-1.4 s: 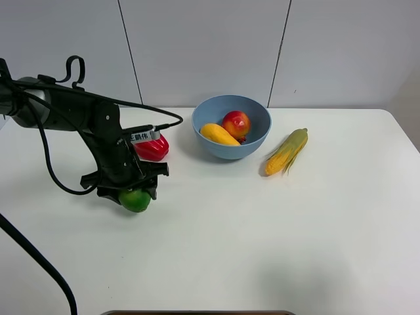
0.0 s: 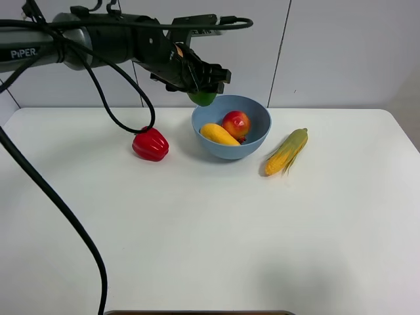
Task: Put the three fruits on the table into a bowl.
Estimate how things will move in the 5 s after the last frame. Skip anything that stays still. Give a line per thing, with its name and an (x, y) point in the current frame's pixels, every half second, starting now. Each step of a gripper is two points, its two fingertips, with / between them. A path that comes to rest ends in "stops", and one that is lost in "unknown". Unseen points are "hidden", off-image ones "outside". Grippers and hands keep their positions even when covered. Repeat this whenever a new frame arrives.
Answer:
green lime: (202, 94) (209, 108) (219, 126) (228, 141) stops
yellow mango: (220, 136) (220, 136) (225, 132) (232, 127) stops
red pomegranate: (236, 125) (236, 125) (240, 118) (246, 108) stops
black gripper: (190, 94)/(220, 93) (197, 108)/(225, 106) (192, 112)/(225, 114) (168, 107)/(210, 115) (121, 101)/(168, 111) (77, 105)/(129, 120) (24, 125)/(84, 144) outside outside outside outside

